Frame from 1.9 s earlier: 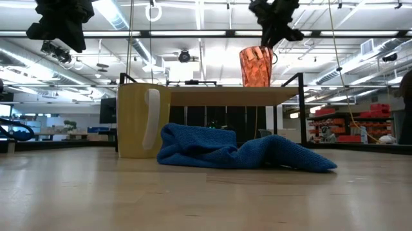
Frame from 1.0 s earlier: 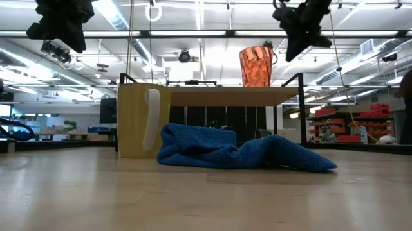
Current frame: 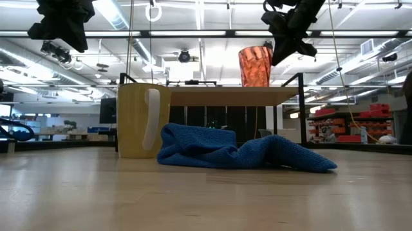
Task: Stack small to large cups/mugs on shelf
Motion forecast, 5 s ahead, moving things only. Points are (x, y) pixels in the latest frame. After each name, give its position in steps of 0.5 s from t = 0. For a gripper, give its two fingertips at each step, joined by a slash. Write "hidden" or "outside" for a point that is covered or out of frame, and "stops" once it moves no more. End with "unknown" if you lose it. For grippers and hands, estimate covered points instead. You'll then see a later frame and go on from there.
robot's left gripper: (83, 53)/(86, 51) (83, 53)/(86, 51) (84, 53)/(86, 51) (84, 53)/(86, 52) (90, 51)/(92, 49) (109, 36)/(111, 33) (125, 20)/(126, 15) (136, 68)/(139, 63) (126, 82)/(130, 79) (123, 90)/(128, 87) (129, 98)/(134, 95)
robot's right gripper: (272, 65)/(272, 65) (287, 62)/(287, 62) outside outside outside outside outside outside outside outside outside

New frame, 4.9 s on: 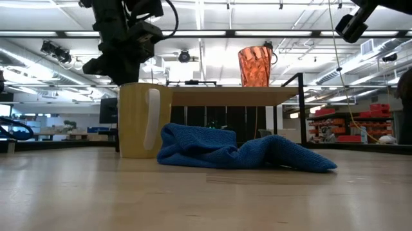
yellow mug with white handle: (145, 121) (149, 120) (151, 119) (153, 117) (199, 17) (189, 8) (197, 29) (205, 51) (209, 60) (209, 64) (207, 65)
robot's left gripper: (128, 96)/(133, 94) (133, 103)/(138, 100) (136, 103)/(138, 102) (140, 101)/(140, 101) (177, 10)/(177, 10) (173, 1)/(174, 1) (190, 36)/(190, 36) (192, 49)/(192, 49) (200, 54)/(200, 54) (197, 57)/(197, 57) (197, 59)/(197, 59)

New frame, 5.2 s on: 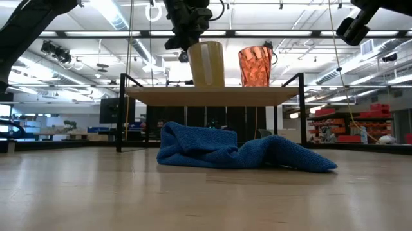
robot's left gripper: (197, 60)/(198, 59) (197, 60)/(199, 58) (200, 60)/(203, 57) (193, 46)/(196, 43) (156, 26)/(159, 23) (97, 27)/(100, 22) outside outside outside outside outside

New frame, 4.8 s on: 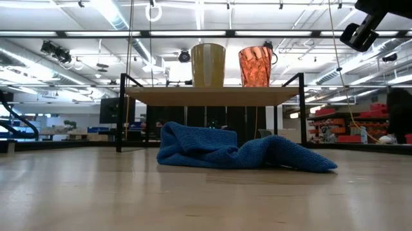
tall purple translucent cup: hidden hidden hidden (70, 17) (160, 3) (166, 10) (168, 22) (169, 34) (166, 41) (158, 45) (154, 50)
robot's left gripper: outside outside outside outside outside outside (159, 23)/(159, 23) (155, 28)/(155, 28) (152, 30)/(152, 30) (141, 42)/(141, 42) (142, 38)/(142, 38)

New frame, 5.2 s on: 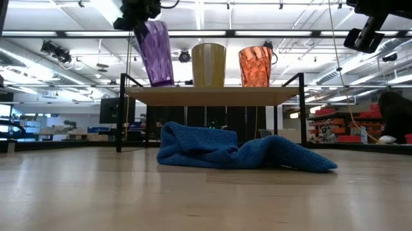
tall purple translucent cup: (156, 54) (158, 56) (160, 55) (159, 56) (160, 57) stops
robot's left gripper: (144, 41)/(144, 41) (146, 45)/(146, 45) (150, 45)/(150, 45) (150, 45)/(151, 45) (150, 46)/(152, 44) (152, 46)/(155, 43) (152, 46)/(156, 43) (153, 46)/(156, 43) (153, 43)/(156, 40) (149, 19)/(152, 16) outside

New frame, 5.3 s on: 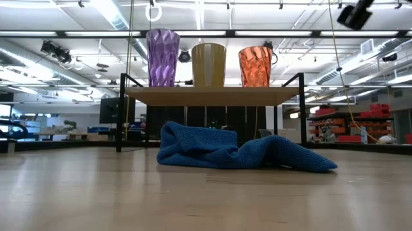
robot's left gripper: outside outside outside outside outside outside outside outside outside outside (75, 36)/(80, 33)
robot's right gripper: outside outside outside outside outside outside outside outside outside outside (328, 31)/(329, 32)

